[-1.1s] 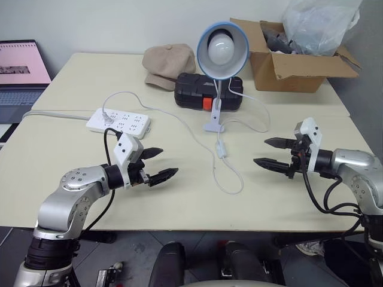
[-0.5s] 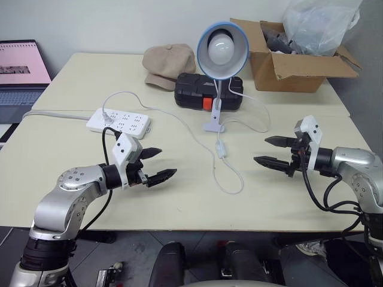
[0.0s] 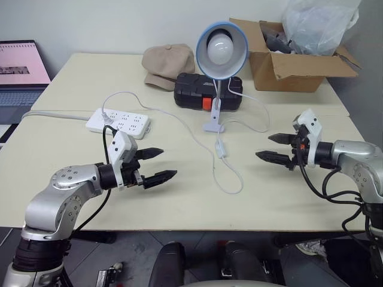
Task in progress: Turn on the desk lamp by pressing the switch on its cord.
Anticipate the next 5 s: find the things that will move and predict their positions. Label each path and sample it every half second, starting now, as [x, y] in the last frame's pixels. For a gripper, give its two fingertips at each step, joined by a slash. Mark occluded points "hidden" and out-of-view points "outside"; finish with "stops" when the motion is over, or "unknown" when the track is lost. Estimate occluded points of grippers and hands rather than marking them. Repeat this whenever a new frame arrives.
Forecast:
white inline cord switch: [221, 149] [221, 149] [221, 149] [221, 149] [221, 149] [222, 145] [222, 131] [216, 121] [216, 125] stops
left gripper: [164, 151]/[178, 171] [168, 153]/[180, 176] [172, 156]/[184, 179] [173, 158]/[185, 182] [174, 160]/[186, 184] [171, 158]/[185, 181] [166, 143]/[181, 163] [197, 123]/[209, 140] [209, 125]/[220, 135] [212, 126]/[221, 134] [215, 128]/[223, 133]
right gripper: [267, 138]/[255, 154] [243, 131]/[235, 139] [222, 136]/[217, 139] [215, 140]/[212, 143] [214, 141]/[211, 143] [216, 138]/[214, 139] [217, 122]/[215, 123] [211, 110]/[208, 111] [209, 115]/[207, 115] stops

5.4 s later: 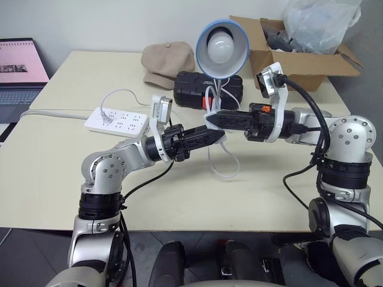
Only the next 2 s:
white inline cord switch: [215, 127] [215, 127] [217, 132] [221, 138] [225, 140]
left gripper: [218, 129]/[225, 133] [220, 130]/[226, 133] [210, 136]/[217, 147] [199, 144]/[208, 164] [189, 150]/[200, 178]
right gripper: [208, 117]/[206, 118] [208, 117]/[206, 118] [212, 123]/[209, 123] [216, 129]/[214, 130] [221, 132]/[220, 133]

